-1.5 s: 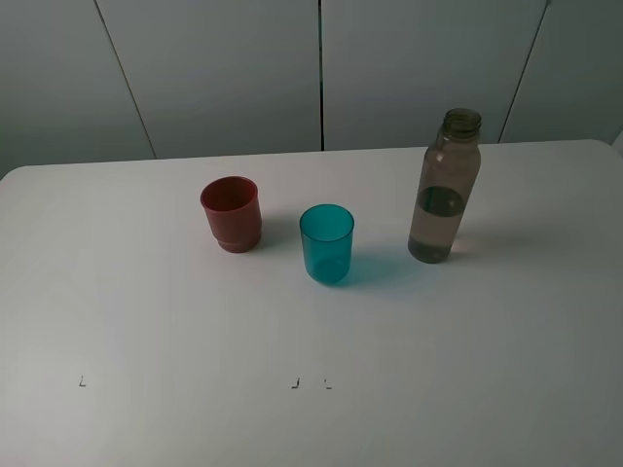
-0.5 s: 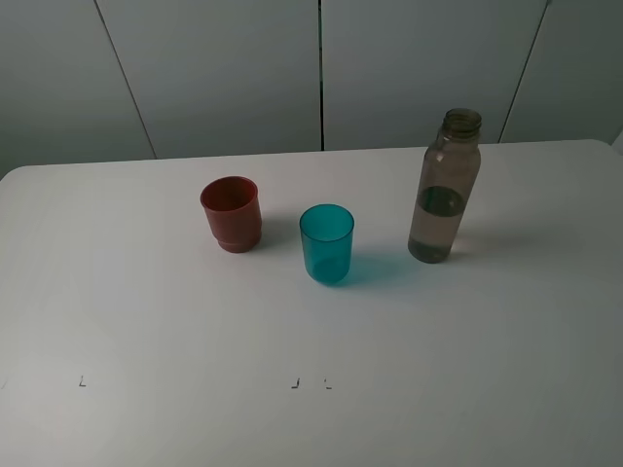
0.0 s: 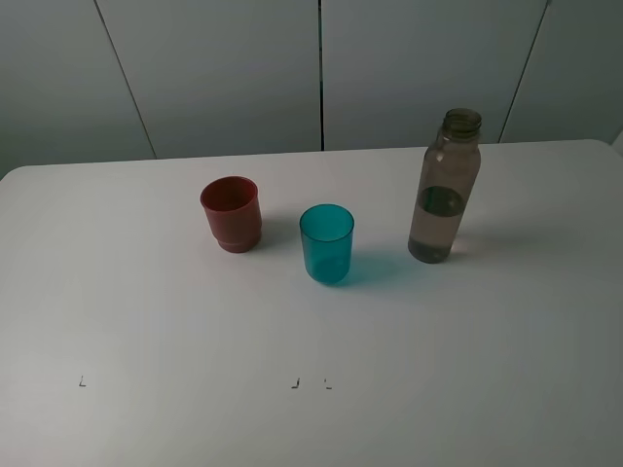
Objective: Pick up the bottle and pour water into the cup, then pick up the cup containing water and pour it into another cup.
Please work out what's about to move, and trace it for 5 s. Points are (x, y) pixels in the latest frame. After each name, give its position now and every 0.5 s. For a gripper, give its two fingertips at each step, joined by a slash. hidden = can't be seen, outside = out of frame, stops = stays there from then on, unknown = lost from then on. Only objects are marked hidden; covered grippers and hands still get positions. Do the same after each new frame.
black robot gripper: outside outside (610, 159)/(617, 139) (544, 196)/(571, 174) (485, 243)/(531, 220) (457, 246)/(508, 231) (436, 239)/(485, 229) (423, 232)/(470, 223) (410, 218)/(459, 208) (402, 208)/(452, 198) (402, 206)/(452, 196)

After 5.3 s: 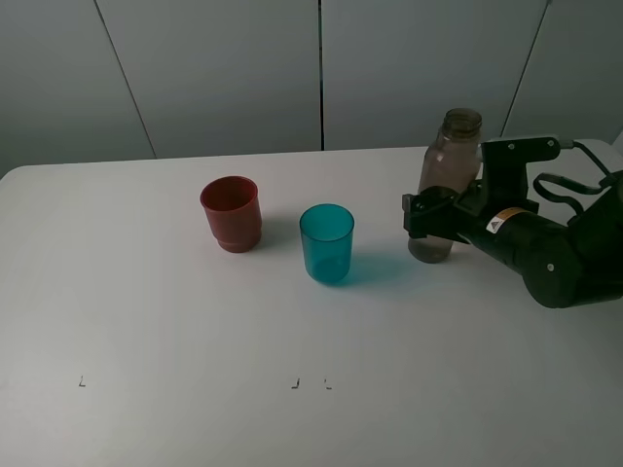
smoky transparent bottle: (445, 190) (445, 190) (445, 190) (445, 190) (445, 190) (443, 182) (440, 174) (427, 167) (411, 165) (407, 168) (405, 170)
black robot gripper: (404, 203)/(454, 194) (406, 198)/(457, 190) (406, 194)/(459, 187) (403, 190)/(457, 184) (402, 191)/(453, 185) (402, 188)/(450, 181) (402, 183)/(447, 175) (394, 183)/(436, 167) (386, 188)/(423, 161) (389, 192)/(417, 160) (390, 193)/(415, 159)

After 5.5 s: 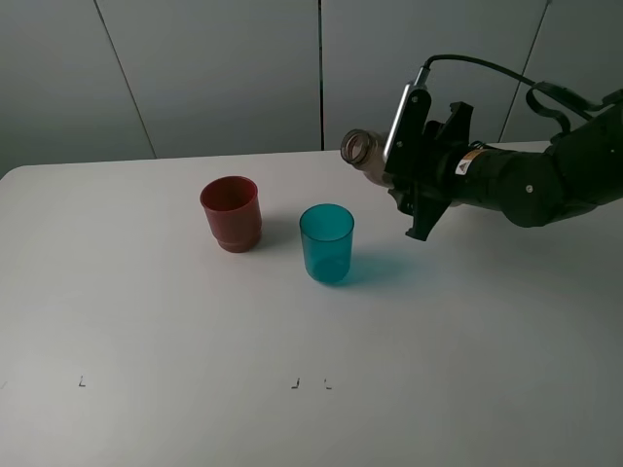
smoky transparent bottle: (403, 172) (405, 172) (405, 172) (400, 175) (396, 177) (394, 169) (392, 160) (391, 160) stops
black robot gripper: (391, 194)/(413, 158) (394, 194)/(414, 156) (394, 195)/(412, 156) (389, 199)/(406, 159) (387, 205)/(401, 159) (387, 197)/(399, 151) (387, 190)/(397, 143) (390, 190)/(395, 142) (392, 189)/(394, 142) stops

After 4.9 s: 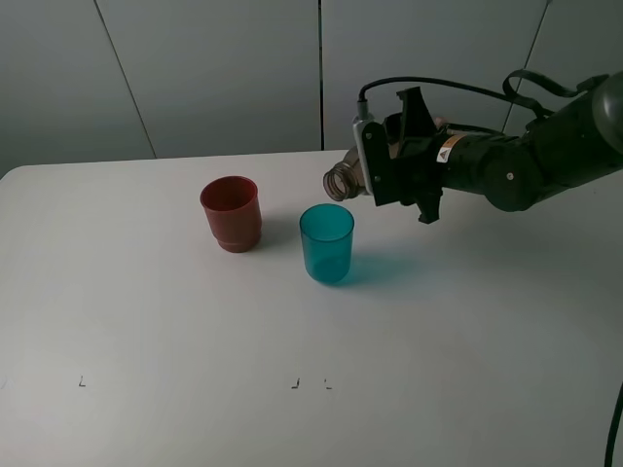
smoky transparent bottle: (391, 157) (389, 149) (387, 146) (387, 148) (387, 147) (388, 143) stops
black robot gripper: (395, 188)/(390, 140) (393, 180)/(387, 133) (393, 176)/(384, 130) (394, 178)/(382, 131) (396, 176)/(381, 131) (396, 172)/(380, 128) stops

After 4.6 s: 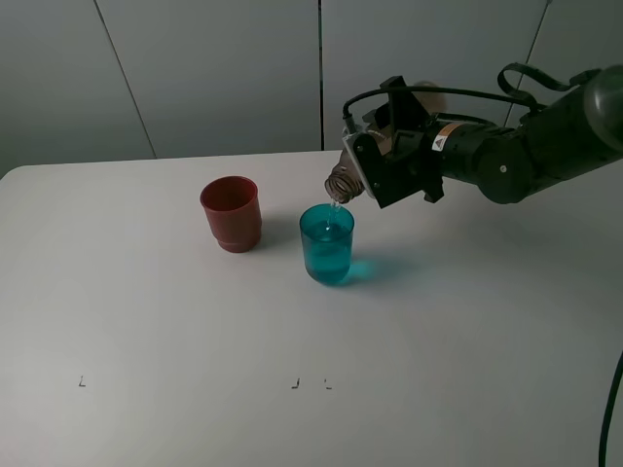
smoky transparent bottle: (389, 140) (388, 139) (386, 139) (387, 137) (395, 132) (436, 113) (474, 93) (456, 101) (453, 117) (452, 120) (451, 126)
black robot gripper: (400, 169)/(379, 126) (397, 168)/(380, 126) (389, 171)/(385, 125) (381, 164)/(392, 121) (379, 155)/(406, 118) (408, 130)/(448, 110) (438, 106)/(479, 99) (424, 112)/(463, 105) (422, 126)/(459, 120) (421, 130)/(459, 123) (420, 135)/(458, 128)

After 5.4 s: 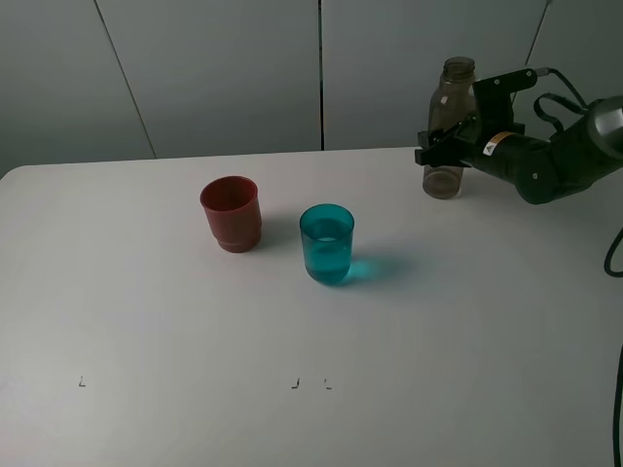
black robot gripper: (420, 139)/(458, 132) (413, 137)/(464, 129) (416, 139)/(467, 130) (420, 146)/(470, 137) (427, 178)/(475, 166) (430, 222)/(487, 195) (396, 261)/(446, 222) (357, 283)/(399, 235) (329, 280)/(369, 232) (323, 271)/(366, 229) (322, 268)/(366, 230)

